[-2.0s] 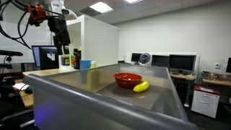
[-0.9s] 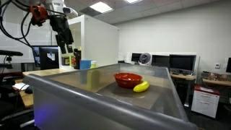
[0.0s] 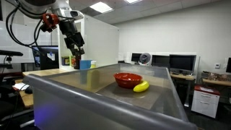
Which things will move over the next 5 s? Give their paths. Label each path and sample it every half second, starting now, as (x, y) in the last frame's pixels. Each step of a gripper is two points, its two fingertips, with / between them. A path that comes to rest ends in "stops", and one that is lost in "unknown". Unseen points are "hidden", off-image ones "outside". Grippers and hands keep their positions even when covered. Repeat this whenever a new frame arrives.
blue box: (85, 72) (85, 72) (85, 72) (85, 72) (85, 72) (77, 70) (64, 65) (54, 61) (50, 59) stops
gripper: (82, 54)/(75, 55) (84, 60)/(76, 60) (85, 64)/(78, 64) (87, 67)/(81, 66) (87, 68)/(84, 68) (76, 67)/(75, 67) (62, 61)/(60, 60) (54, 58)/(52, 57) (50, 56)/(48, 56) stops

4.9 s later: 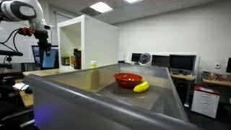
blue box: (49, 58) (53, 57) (57, 55) (60, 54) (62, 56) (65, 57) (66, 58) (67, 58) stops
gripper: (49, 56)/(47, 56) (53, 55)/(52, 54) (56, 52)/(55, 51) (60, 52)/(59, 52) (61, 53)/(60, 53) (64, 55)/(63, 55) (66, 56)/(65, 56) (65, 56)/(64, 56) (67, 56)/(66, 56) stops

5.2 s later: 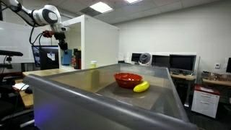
blue box: (67, 57) (67, 58) (69, 57) (70, 56) (70, 56) (70, 58) (66, 58) (62, 57) (59, 57) (60, 57) (61, 58)
gripper: (67, 54)/(66, 54) (67, 55)/(66, 55) (68, 54)/(67, 54) (70, 54)/(69, 53) (70, 53)/(69, 53) (71, 55)/(69, 55) (66, 55)/(65, 55) (62, 54)/(61, 54) (59, 54)/(58, 54) (60, 55)/(59, 55) (61, 56)/(60, 56)

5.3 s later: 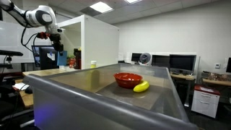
blue box: (62, 58) (63, 58) (64, 59) (65, 59) (66, 59) (66, 59) (66, 59) (66, 59) (64, 59) (57, 66) (53, 70)
gripper: (62, 56)/(60, 56) (63, 56)/(62, 55) (64, 56)/(62, 56) (65, 56)/(64, 56) (66, 56)/(65, 55) (66, 57)/(65, 56) (66, 57)/(65, 56) (65, 57)/(64, 56) (63, 56)/(60, 56) (59, 55)/(54, 54) (59, 55)/(54, 54)

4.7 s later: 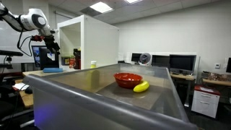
gripper: (59, 54)/(54, 54) (59, 56)/(55, 56) (58, 60)/(55, 61) (55, 66)/(53, 66) (53, 68)/(53, 66) (53, 68)/(53, 66) (49, 68)/(47, 66) (52, 69)/(52, 67) (52, 69)/(52, 68) (51, 71)/(52, 69) (49, 73)/(50, 71)

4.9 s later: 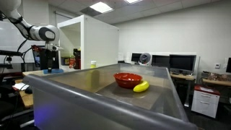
gripper: (50, 72)/(51, 71) (45, 73)/(45, 71) (44, 73)/(44, 71) (49, 73)/(48, 72) (50, 70)/(48, 70) (48, 64)/(46, 67) (55, 61)/(47, 63) (55, 62)/(46, 63) (49, 62)/(44, 64) (45, 66)/(43, 68) (43, 71)/(42, 71)

